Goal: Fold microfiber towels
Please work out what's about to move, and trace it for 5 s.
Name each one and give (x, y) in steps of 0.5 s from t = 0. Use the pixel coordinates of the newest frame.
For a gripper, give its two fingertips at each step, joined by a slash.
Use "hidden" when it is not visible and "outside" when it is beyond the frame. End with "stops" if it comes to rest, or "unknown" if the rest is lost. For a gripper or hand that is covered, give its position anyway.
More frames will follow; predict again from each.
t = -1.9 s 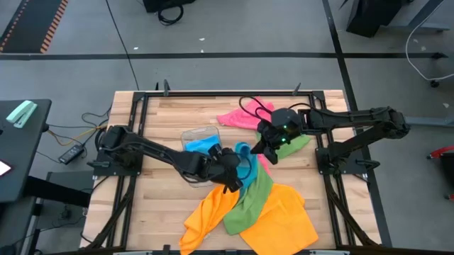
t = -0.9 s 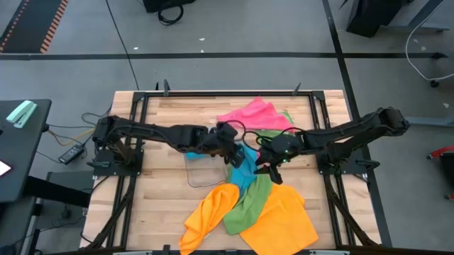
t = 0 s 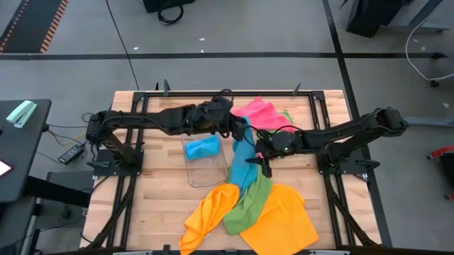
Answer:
blue microfiber towel: (243, 157) (242, 154) (241, 152) (242, 149) (246, 141) (253, 128) (260, 123) (264, 134) (273, 169) (278, 190) (288, 211)
robot's left gripper: (247, 121)/(248, 121) (243, 116)/(243, 116) (239, 112)/(239, 112) (236, 108)/(237, 108) (241, 104)/(241, 104) (240, 92)/(240, 93) (236, 100)/(236, 100) (234, 123)/(234, 124) (232, 150)/(232, 151) (223, 186)/(222, 187) (227, 204)/(227, 205)
robot's right gripper: (245, 160)/(245, 153) (244, 174)/(243, 168) (246, 176)/(244, 170) (249, 174)/(248, 172) (257, 156)/(257, 156) (270, 137)/(270, 136) (289, 125)/(289, 125) (293, 131)/(293, 130) (310, 169)/(309, 168) (329, 194)/(328, 194) (335, 211)/(334, 210)

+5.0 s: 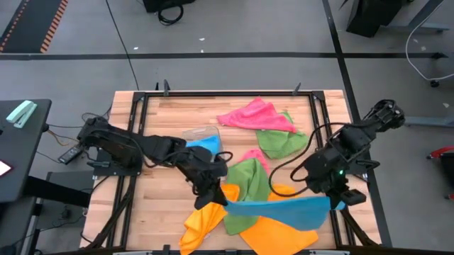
blue microfiber towel: (288, 211) (292, 220) (281, 208) (275, 195) (270, 181) (268, 169) stops
robot's left gripper: (227, 204)/(227, 205) (231, 215)/(231, 216) (236, 193)/(236, 194) (236, 169)/(236, 169) (235, 149)/(235, 149) (232, 136)/(232, 137) (232, 139)/(233, 139) (233, 139)/(233, 139) (236, 141)/(236, 141) (239, 144)/(239, 145) (239, 144)/(239, 144)
robot's right gripper: (335, 211)/(334, 210) (341, 222)/(340, 221) (328, 196)/(328, 195) (315, 177)/(314, 176) (309, 163)/(309, 162) (305, 149)/(305, 148) (305, 145)/(305, 145) (296, 147)/(296, 146) (296, 149)/(296, 148) (290, 147)/(291, 146) (298, 144)/(298, 143)

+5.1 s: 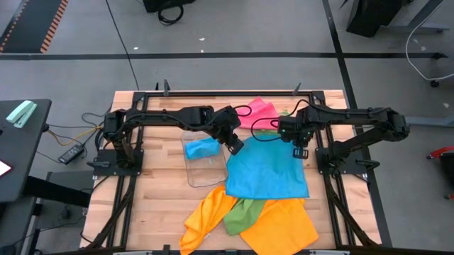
robot's left gripper: (239, 144)/(239, 144) (241, 143)/(242, 143) (247, 135)/(247, 135) (236, 145)/(237, 148) (220, 143)/(220, 143) (209, 150)/(209, 151) (201, 146)/(201, 146) (195, 146)/(195, 146) stops
robot's right gripper: (297, 143)/(297, 141) (283, 155)/(284, 147) (267, 169)/(272, 164) (253, 189)/(258, 184) (239, 198)/(242, 190) (227, 207)/(230, 196) (221, 204)/(225, 193) (224, 198)/(229, 189) (225, 193)/(228, 187) (228, 193)/(228, 191) (228, 194)/(229, 192)

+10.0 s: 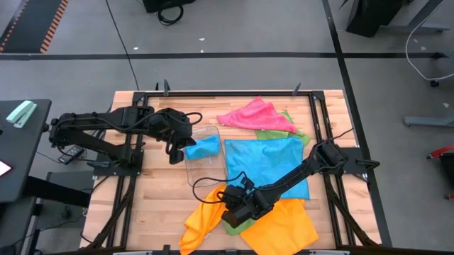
robot's right gripper: (226, 199)/(229, 193) (225, 195)/(228, 192) (226, 196)/(227, 194) (231, 191)/(232, 190) (234, 194)/(236, 191) (225, 200)/(230, 192) (227, 196)/(230, 192) (228, 197)/(230, 193) (228, 197)/(229, 196) (236, 191)/(236, 191) (254, 192)/(254, 192)

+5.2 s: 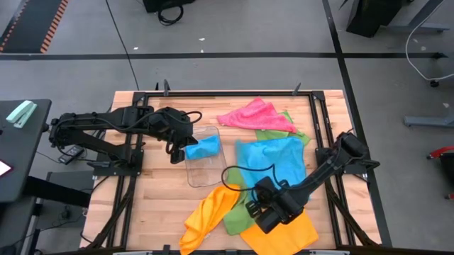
blue microfiber towel: (272, 167) (276, 166) (278, 166) (280, 167) stops
robot's left gripper: (198, 143)/(198, 144) (202, 142)/(202, 142) (222, 143)/(222, 146) (241, 154)/(241, 156) (257, 146)/(257, 148) (256, 139)/(256, 139) (257, 137)/(257, 137) (257, 137)/(257, 138) (256, 136)/(256, 137) (255, 135)/(255, 136) (245, 125)/(245, 126)
robot's right gripper: (260, 194)/(260, 194) (273, 193)/(274, 193) (273, 183)/(274, 183) (291, 195)/(291, 195) (289, 194)/(290, 194) (294, 195)/(294, 195) (301, 193)/(301, 193) (304, 198)/(306, 197) (298, 193)/(303, 188) (279, 169)/(284, 167) (265, 155)/(269, 152)

